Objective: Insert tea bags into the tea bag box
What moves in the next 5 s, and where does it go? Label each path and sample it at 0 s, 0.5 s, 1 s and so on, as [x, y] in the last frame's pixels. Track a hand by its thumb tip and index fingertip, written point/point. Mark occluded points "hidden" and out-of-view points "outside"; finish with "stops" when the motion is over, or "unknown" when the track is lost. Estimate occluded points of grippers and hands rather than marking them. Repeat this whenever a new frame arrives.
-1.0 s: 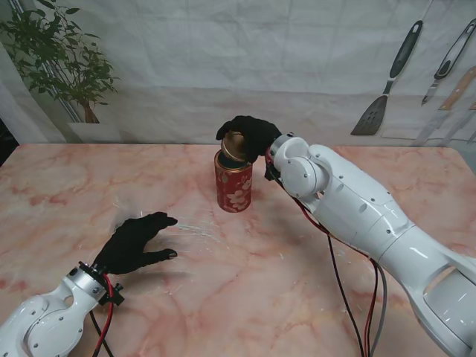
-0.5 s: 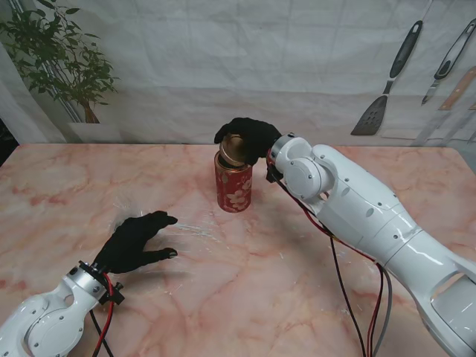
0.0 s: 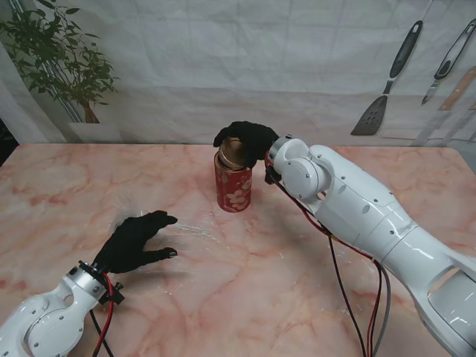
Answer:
right black robot hand: [246, 166]/[216, 145] [244, 166]/[213, 145] [236, 170]/[213, 142] [233, 170]/[216, 142] [231, 170]/[216, 143] [229, 170]/[216, 144] [228, 169]/[217, 144] [228, 167]/[219, 141] [225, 168]/[217, 137] [225, 167]/[216, 132] [237, 159]/[231, 120]

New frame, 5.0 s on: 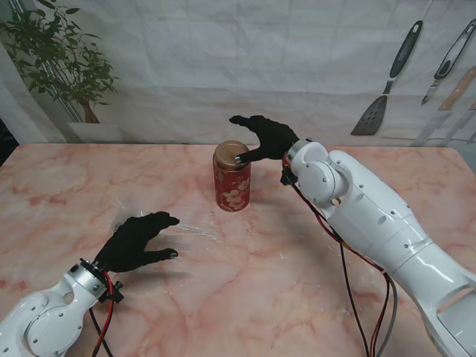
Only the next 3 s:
left black robot hand: [176, 254]/[178, 221] [179, 250]/[181, 218] [181, 247]/[184, 215] [184, 243]/[187, 210] [184, 242]/[186, 209] [183, 245]/[185, 212] [185, 247]/[187, 213]
right black robot hand: [237, 159]/[231, 120] [263, 167]/[259, 123] [280, 188]/[279, 144] [292, 219]/[289, 175] [296, 241]/[297, 197] [295, 250]/[297, 207] [295, 253]/[297, 210]

